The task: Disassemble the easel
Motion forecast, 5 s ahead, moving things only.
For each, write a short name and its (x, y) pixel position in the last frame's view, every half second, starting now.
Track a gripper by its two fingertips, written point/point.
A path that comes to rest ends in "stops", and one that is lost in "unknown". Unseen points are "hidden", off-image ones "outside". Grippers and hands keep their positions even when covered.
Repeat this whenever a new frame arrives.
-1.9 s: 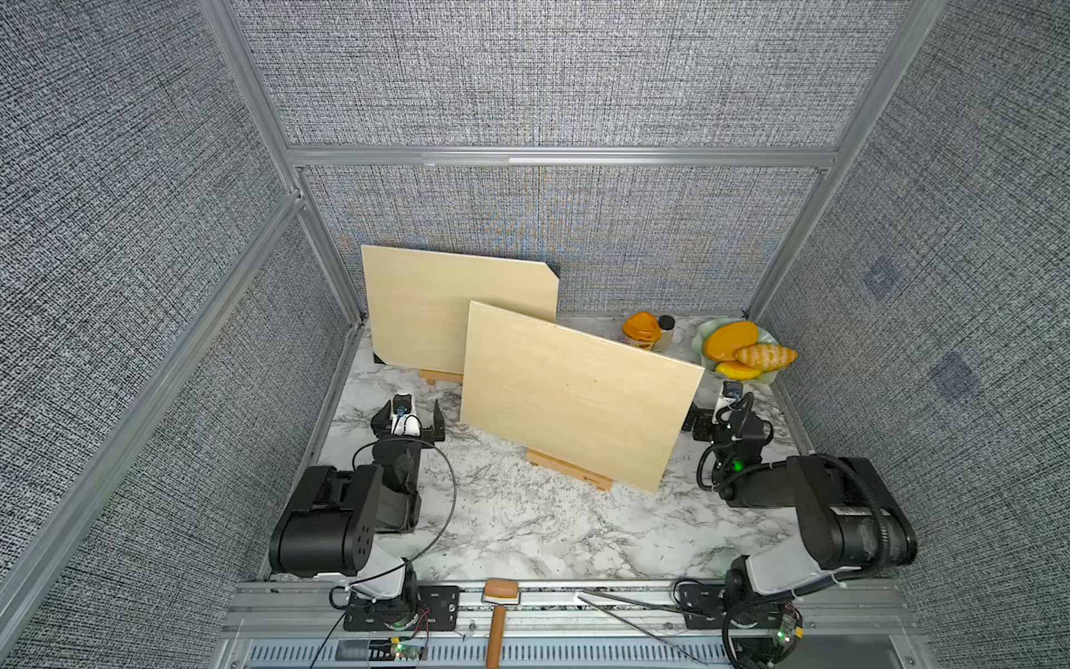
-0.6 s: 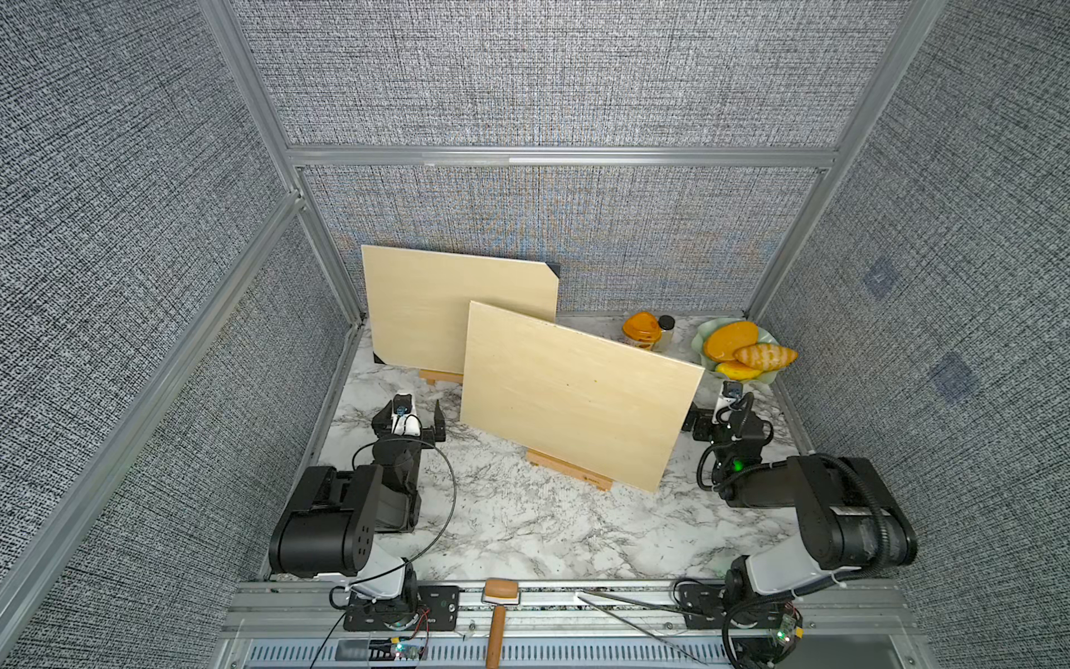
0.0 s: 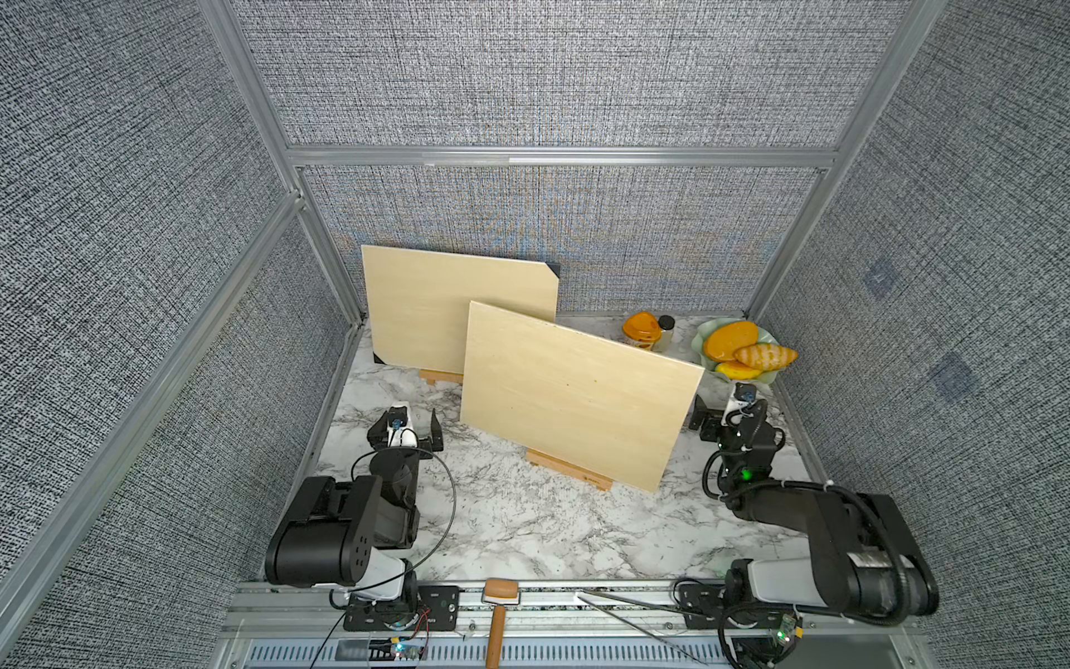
rectangular plywood board: (573, 395) (573, 395) (573, 395) (573, 395) (573, 395) (571, 399) (578, 400) (578, 384) (604, 346) (654, 316) (709, 308)
robot's left gripper: (387, 413)/(432, 411) (380, 373)/(428, 372) (456, 393)/(481, 398) (540, 402)/(561, 415) (556, 406)/(578, 421) (545, 403)/(568, 418) (542, 399)/(565, 413) (534, 392)/(558, 406) (519, 380)/(553, 399) (554, 364)/(584, 379) (606, 354)/(626, 365)
robot's right gripper: (699, 397)/(741, 402) (738, 352)/(786, 362) (679, 302)/(719, 291) (605, 343)/(635, 330) (592, 357)/(612, 349) (589, 358)/(590, 357) (598, 362)/(600, 361) (602, 356)/(603, 354) (644, 327)/(646, 326) (711, 309)/(713, 308) (760, 313)/(762, 313)

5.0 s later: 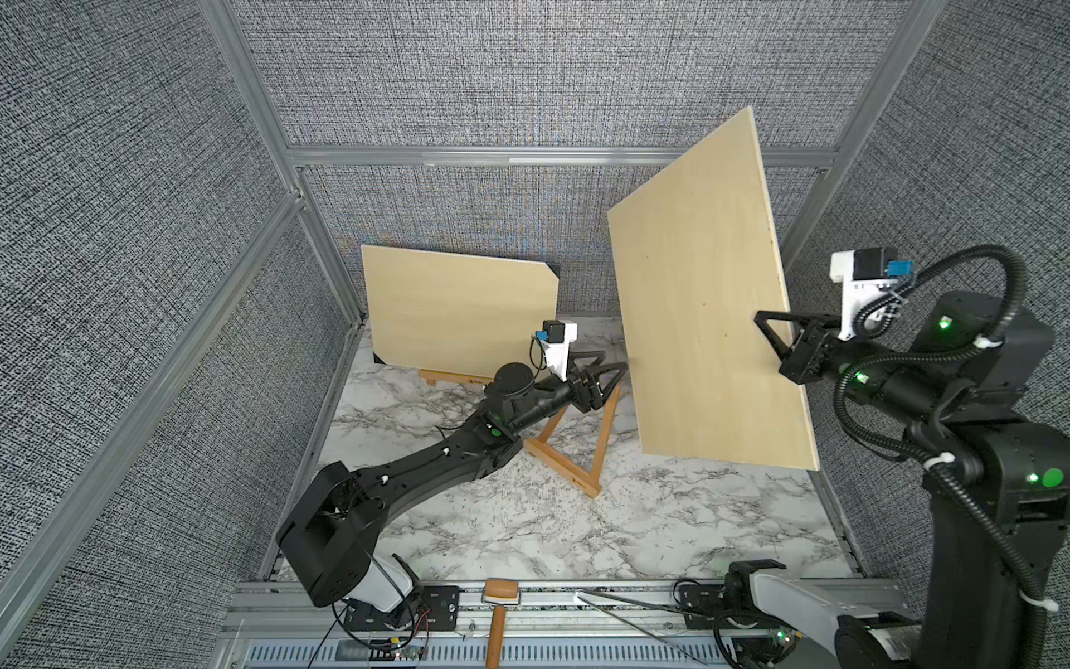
rectangular plywood board: (709, 308) (748, 379) (741, 440) (711, 433) (695, 437) (675, 442) (664, 442) (662, 441) (660, 441) (653, 440) (647, 437)
small wooden easel: (578, 433) (578, 433) (578, 433) (578, 433) (578, 433) (574, 433) (568, 432) (564, 432) (560, 432) (554, 430) (549, 430)
robot's left gripper: (606, 354)/(626, 365) (656, 379)/(673, 390) (651, 384)/(670, 397) (624, 389)/(645, 404) (606, 385)/(629, 401) (597, 384)/(621, 401) (587, 382)/(611, 398) (580, 382)/(605, 398) (569, 383)/(594, 400) (565, 384)/(591, 401) (548, 380)/(576, 395)
robot's right gripper: (759, 313)/(762, 313) (787, 358)/(791, 358) (767, 416)/(771, 417) (744, 400)/(746, 401) (731, 411)/(733, 412) (712, 420)/(714, 421) (700, 428)/(702, 429) (712, 428)/(714, 430) (712, 441)/(717, 446) (704, 437)/(709, 441) (695, 439)/(698, 442)

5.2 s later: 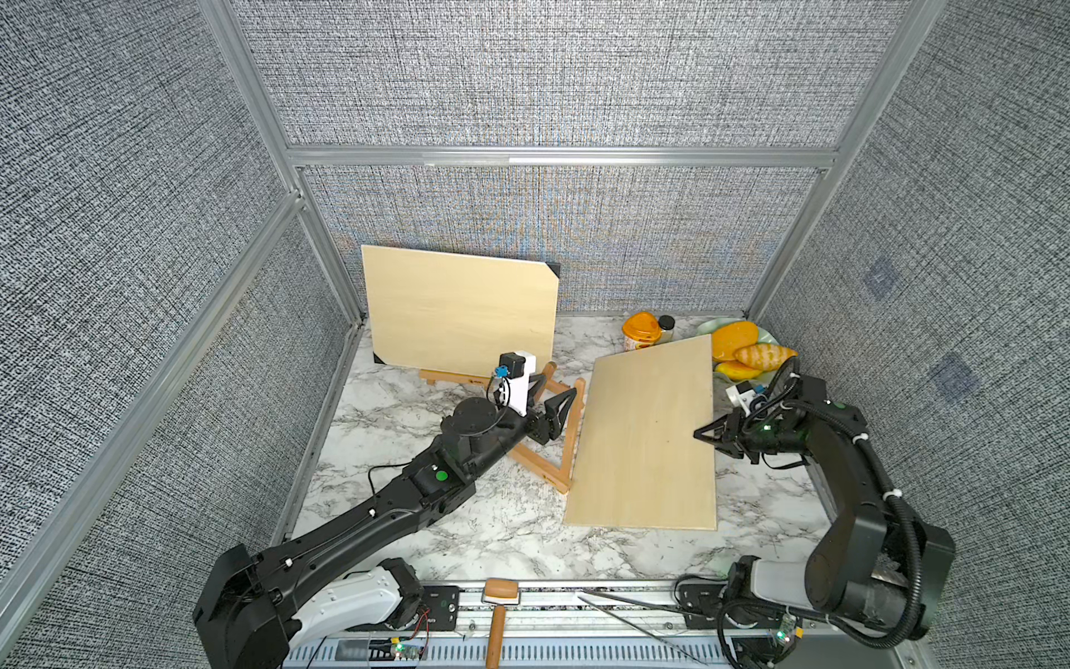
small wooden easel: (547, 430) (546, 429) (542, 428) (536, 427) (535, 426) (535, 426) (535, 426) (535, 426) (534, 425) (527, 413) (521, 403)
robot's left gripper: (545, 376)/(575, 390) (541, 375)/(571, 390) (539, 377)/(568, 392) (535, 376)/(565, 391) (536, 373)/(567, 388) (517, 364)/(553, 381) (522, 424)/(551, 437) (543, 427)/(566, 439) (555, 421)/(568, 427) (551, 414)/(559, 419) (542, 406)/(550, 413)
robot's right gripper: (696, 436)/(698, 439) (694, 436)/(695, 438) (694, 446)/(701, 454) (695, 444)/(704, 452) (695, 444)/(706, 451) (656, 409)/(671, 410) (610, 422)/(626, 420) (601, 429)/(616, 427) (593, 421)/(607, 420) (599, 404)/(615, 402) (617, 375)/(640, 373)

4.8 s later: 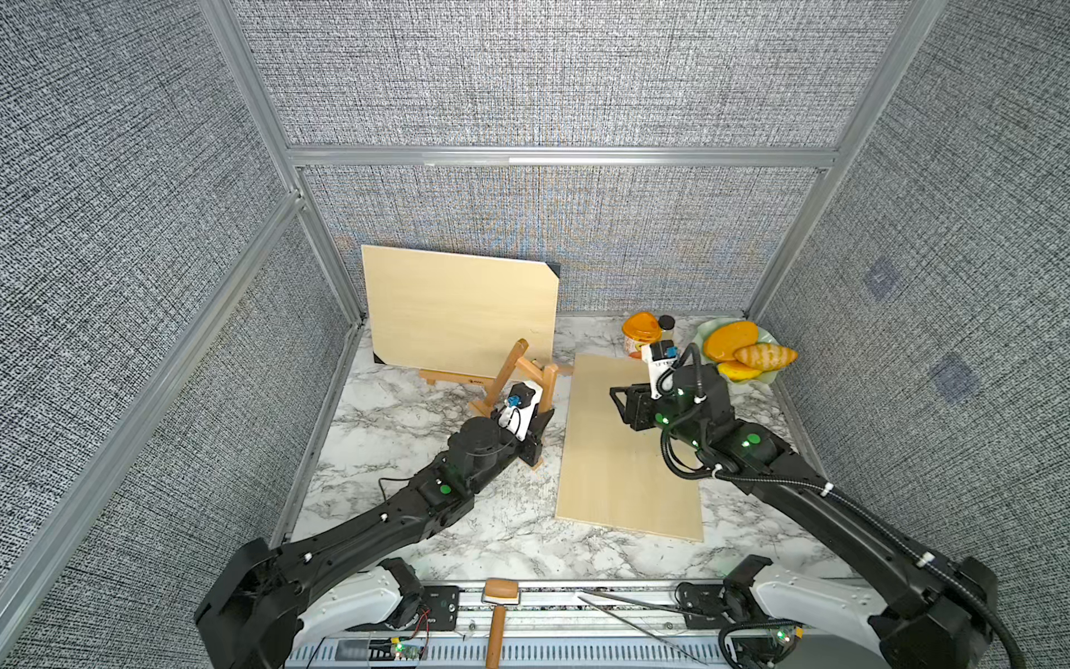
small wooden easel: (517, 400) (529, 407) (541, 415) (551, 420) (550, 411) (532, 402) (514, 392) (507, 388) (513, 388) (502, 392) (464, 413)
robot's left gripper: (544, 404)/(552, 410) (555, 421)/(561, 430) (567, 437)/(571, 448) (572, 432)/(577, 442) (572, 417)/(578, 426) (556, 404)/(563, 412) (528, 381)/(536, 386) (526, 381)/(535, 384) (537, 382)/(545, 386) (531, 386)/(540, 390) (489, 404)/(498, 407)
robot's right gripper: (612, 390)/(632, 387) (608, 369)/(629, 369) (595, 389)/(613, 391) (583, 401)/(600, 402) (562, 416)/(578, 416) (578, 408)/(595, 400) (556, 445)/(575, 422) (522, 425)/(541, 401) (530, 413)/(541, 402) (519, 425)/(536, 406) (525, 431)/(544, 414)

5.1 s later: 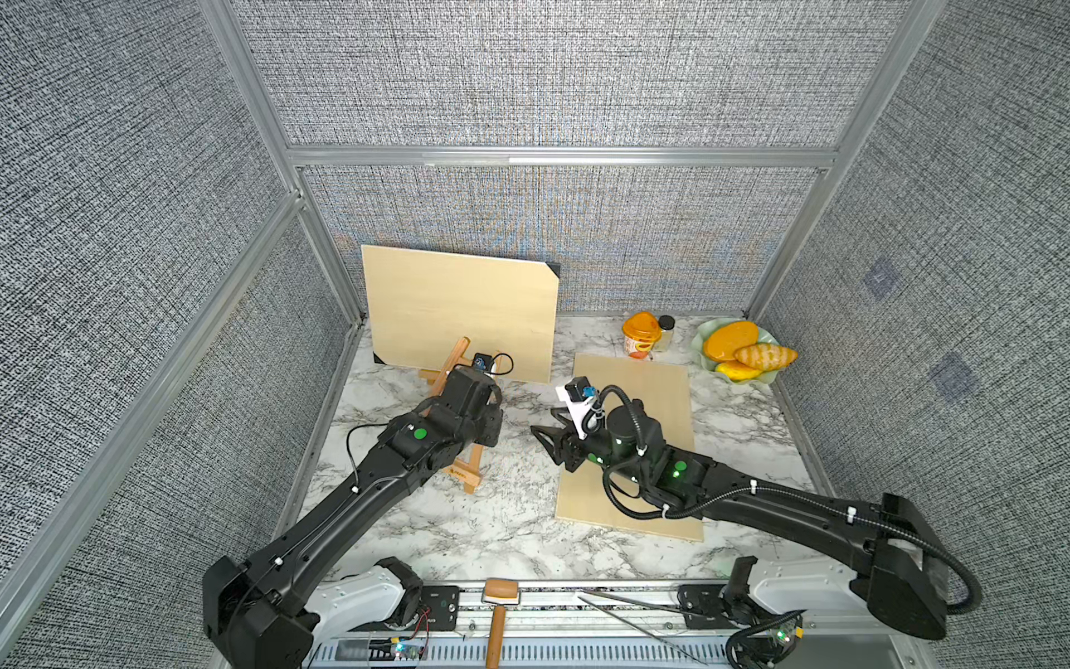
small wooden easel: (455, 418) (458, 452) (441, 458) (445, 453) (477, 458) (533, 458) (600, 448) (597, 448) (605, 444) (640, 442) (713, 442)
robot's left gripper: (482, 409)/(492, 411) (483, 434)/(493, 435) (461, 442)/(470, 443) (468, 450)/(477, 450) (501, 447)/(509, 447) (559, 443)/(568, 442) (619, 426)/(628, 423) (619, 423)/(628, 421) (624, 421)/(632, 419) (626, 401)/(667, 392) (584, 392)/(621, 387)
robot's right gripper: (532, 428)/(551, 412) (571, 421)/(591, 413) (588, 423)/(608, 417) (595, 428)/(615, 424) (604, 424)/(624, 421) (626, 423)/(647, 423) (661, 426)/(682, 431) (626, 440)/(644, 444) (619, 438)/(622, 439) (659, 406)/(663, 406) (734, 415)/(738, 417)

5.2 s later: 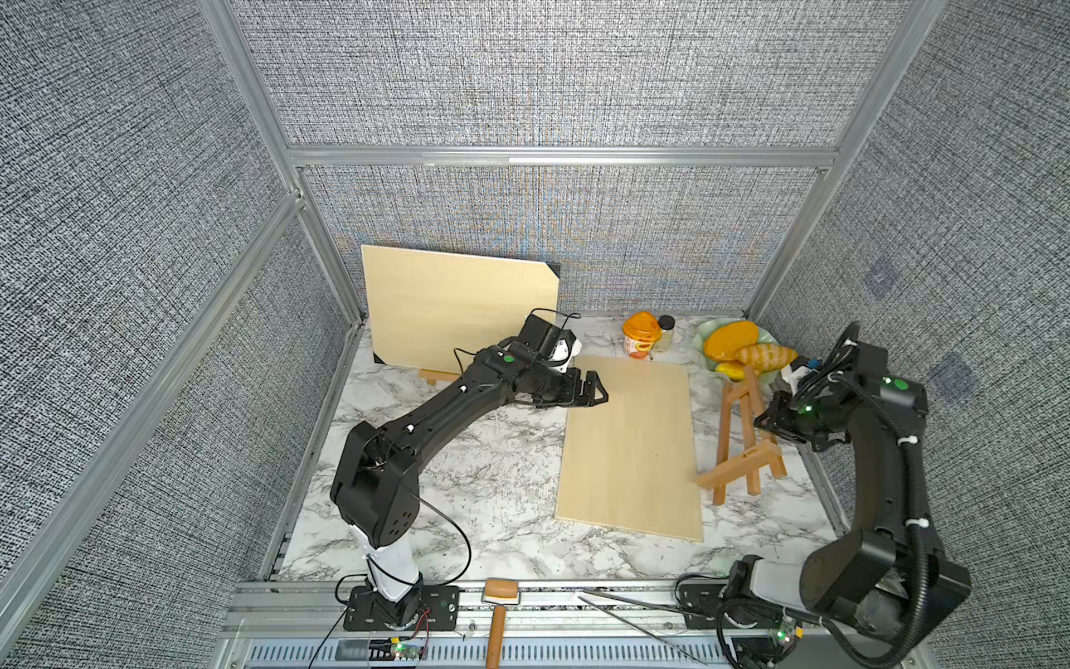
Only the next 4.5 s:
small wooden easel: (742, 442) (738, 458) (724, 458) (726, 467) stops
robot's left gripper: (570, 400)/(607, 398) (552, 410)/(587, 413) (547, 414)/(581, 418) (543, 415)/(578, 419) (518, 379)/(559, 385) (428, 379)/(475, 378) (437, 391)/(478, 387) (443, 382)/(482, 382) (443, 386)/(481, 385) (447, 391)/(484, 388)
robot's right gripper: (757, 425)/(761, 427) (747, 445)/(751, 447) (739, 447)/(743, 449) (757, 458)/(770, 463) (757, 407)/(775, 408) (622, 357)/(650, 349) (558, 323)/(580, 319) (539, 315)/(553, 311) (542, 314)/(546, 311) (542, 311)/(543, 311)

